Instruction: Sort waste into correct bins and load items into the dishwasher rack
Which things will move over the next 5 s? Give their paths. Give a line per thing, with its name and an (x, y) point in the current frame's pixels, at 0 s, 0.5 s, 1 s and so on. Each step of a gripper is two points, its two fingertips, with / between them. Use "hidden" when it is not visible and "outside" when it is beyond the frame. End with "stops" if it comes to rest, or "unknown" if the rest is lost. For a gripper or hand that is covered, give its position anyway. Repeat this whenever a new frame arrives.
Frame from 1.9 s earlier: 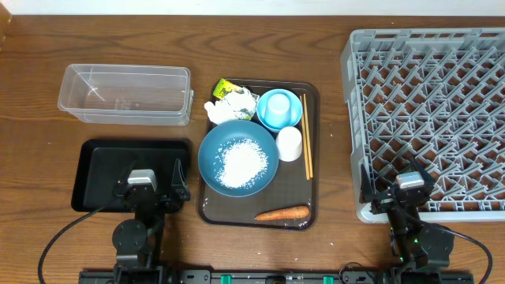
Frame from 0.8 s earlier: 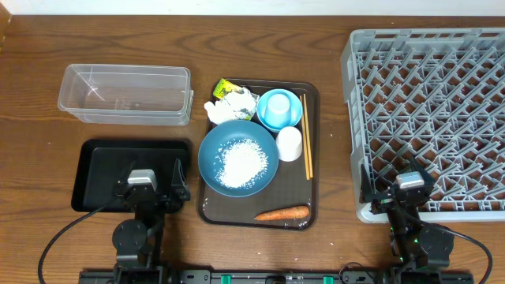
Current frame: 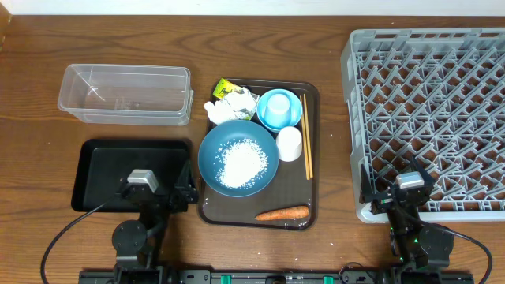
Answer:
dark blue plate: (238, 158) (238, 158) (238, 158) (238, 158) (238, 158) (238, 158) (238, 158) (238, 158) (236, 156) (234, 145) (194, 125)
white rice: (241, 163) (241, 163) (241, 163) (241, 163) (241, 163) (241, 163) (241, 163) (241, 163) (239, 162) (225, 150) (190, 135)
robot's left gripper: (160, 162)/(196, 164) (182, 161)/(210, 168) (199, 145)/(233, 141) (252, 159)/(290, 168) (264, 170)/(298, 188) (268, 173)/(289, 185) (274, 178)/(289, 186) (278, 179)/(282, 182) (280, 175)/(280, 176) (278, 165)/(279, 166) (240, 136)/(241, 136)

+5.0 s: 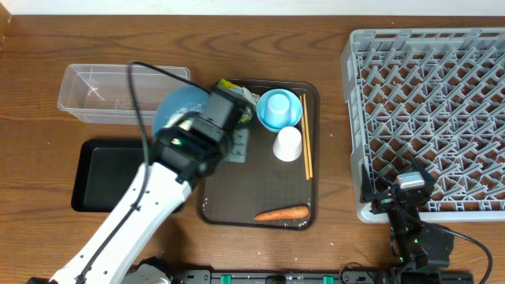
dark blue plate: (192, 124) (164, 139) (160, 147) (159, 152) (159, 146) (143, 145) (137, 150) (133, 154) (140, 151) (155, 151) (196, 162)
white rice: (188, 134) (168, 155) (161, 165) (155, 173) (153, 174) (143, 176) (140, 182) stops
robot's left gripper: (237, 134)/(238, 134) (203, 122)/(204, 122) (187, 123)/(188, 123) (175, 127)/(176, 126) (165, 120)/(165, 120) (137, 121)/(137, 120) (132, 125)/(132, 124) (115, 130)/(115, 129) (115, 129)/(114, 128) (142, 136)/(142, 135) (238, 150)/(238, 150)

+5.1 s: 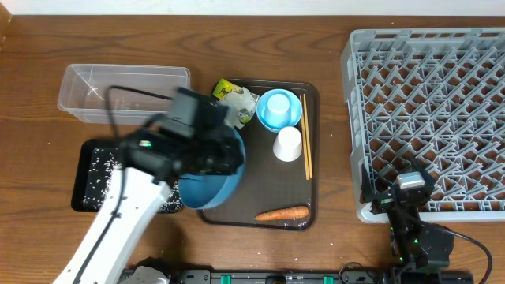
dark blue plate: (210, 166) (231, 163) (240, 165) stops
orange carrot: (283, 213) (283, 213) (283, 213) (283, 213) hidden hidden hidden (282, 215) (210, 176) (155, 165) (140, 183)
robot's left gripper: (250, 158)/(251, 158) (279, 158)/(280, 158) (273, 160)/(291, 161) (281, 191)/(298, 199) (291, 204)/(304, 218) (290, 210)/(303, 225) (289, 217)/(297, 227) (296, 213)/(301, 218) (217, 151)/(225, 151) (144, 166)/(149, 161) (138, 182)/(148, 170)

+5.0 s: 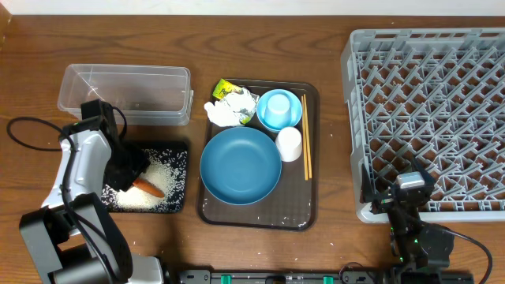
crumpled white napkin: (240, 103) (240, 103) (240, 103) (240, 103) (240, 103) (240, 103) (240, 103) (241, 102) (242, 101) (238, 95) (195, 65)
robot's left gripper: (138, 182)/(148, 170) (141, 165)/(154, 151) (215, 128)/(244, 122) (231, 108)/(260, 106) (219, 107)/(248, 108) (224, 95)/(253, 97) (226, 101)/(253, 103) (230, 100)/(248, 101) (234, 107)/(244, 107) (236, 91)/(237, 91) (197, 61)/(198, 61)

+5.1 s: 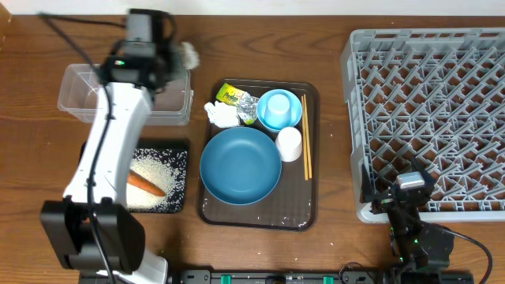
crumpled white napkin: (184, 57) (151, 87) (147, 110) (147, 110) (147, 110) (147, 110) (147, 110) (147, 110) (147, 110) hidden (147, 110)
crumpled white napkin: (222, 114) (222, 114) (222, 114) (222, 114) (221, 115) (223, 116) (227, 115) hidden (157, 95) hidden (151, 95)
robot's left gripper: (167, 62)/(169, 61) (131, 90)/(159, 74) (174, 73)/(200, 64) (220, 99)/(244, 97) (223, 112)/(242, 110) (233, 114)/(234, 114) (242, 96)/(243, 95) (194, 66)/(195, 65) (139, 77)/(170, 64) (226, 82)/(257, 76) (236, 105)/(259, 100)

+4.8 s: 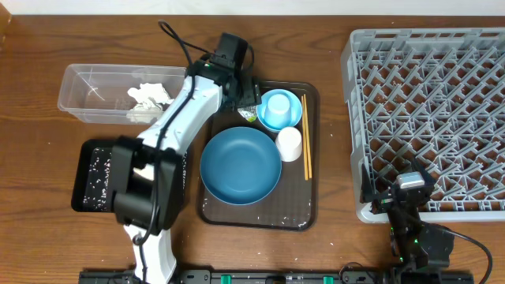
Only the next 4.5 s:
yellow-green foil wrapper: (238, 101) (238, 101) (241, 106) (241, 106) (241, 105) (233, 110) (208, 123) (210, 124) stops
robot's left gripper: (236, 101)/(262, 96) (233, 114)/(256, 110) (235, 119)/(250, 117) (240, 118)/(245, 117) (243, 115)/(244, 115) (233, 93)/(234, 93) (182, 72)/(183, 72) (170, 71)/(171, 70) (170, 70)/(170, 69) (145, 60)/(145, 59)

